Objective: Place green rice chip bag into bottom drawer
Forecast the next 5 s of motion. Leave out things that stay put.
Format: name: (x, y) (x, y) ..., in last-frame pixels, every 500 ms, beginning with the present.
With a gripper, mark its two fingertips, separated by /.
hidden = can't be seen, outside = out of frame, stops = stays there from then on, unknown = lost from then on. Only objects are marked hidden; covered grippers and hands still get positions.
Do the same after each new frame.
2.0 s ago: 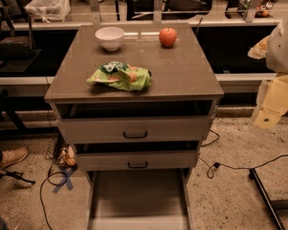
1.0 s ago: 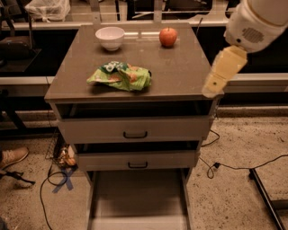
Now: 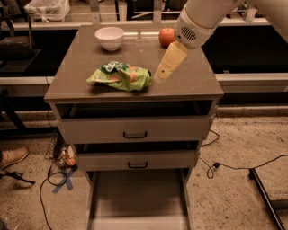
green rice chip bag: (121, 77) (121, 77) (121, 77) (121, 77) (121, 77) (120, 78) (119, 79) (135, 77) (152, 83) (169, 96) (185, 113)
robot gripper: (157, 81)/(171, 49) (138, 86)/(152, 56) (119, 91)/(132, 62) (108, 92)/(122, 65) (103, 93)/(117, 68) (110, 89)/(119, 73) (117, 84)/(121, 77) (136, 79)/(139, 73) (155, 86)/(157, 81) (172, 100)/(173, 94) (187, 115)/(188, 109)

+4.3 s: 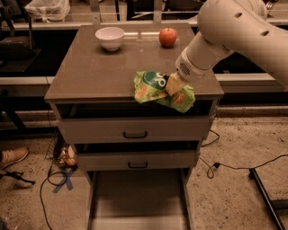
green rice chip bag: (164, 91) (180, 108) (195, 125) (204, 141) (198, 156) (176, 173) (153, 190) (138, 201) (138, 197) (134, 194) (131, 195)
robot gripper: (167, 95)/(168, 89) (182, 110)/(183, 104) (197, 126)/(198, 119) (205, 141)/(206, 135) (200, 155)/(200, 150) (178, 172)/(178, 167) (157, 188)/(157, 184) (142, 199)/(142, 195) (141, 197)/(141, 192) (137, 193)/(137, 190) (134, 195)/(134, 191)

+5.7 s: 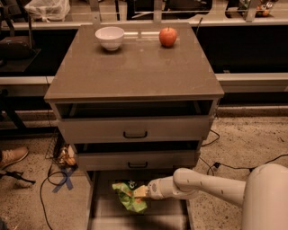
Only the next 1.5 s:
green rice chip bag: (130, 196) (128, 199) (128, 205) (129, 211)
robot gripper: (132, 196)/(132, 192) (130, 198)/(130, 194) (127, 198)/(128, 194) (125, 198)/(127, 192)

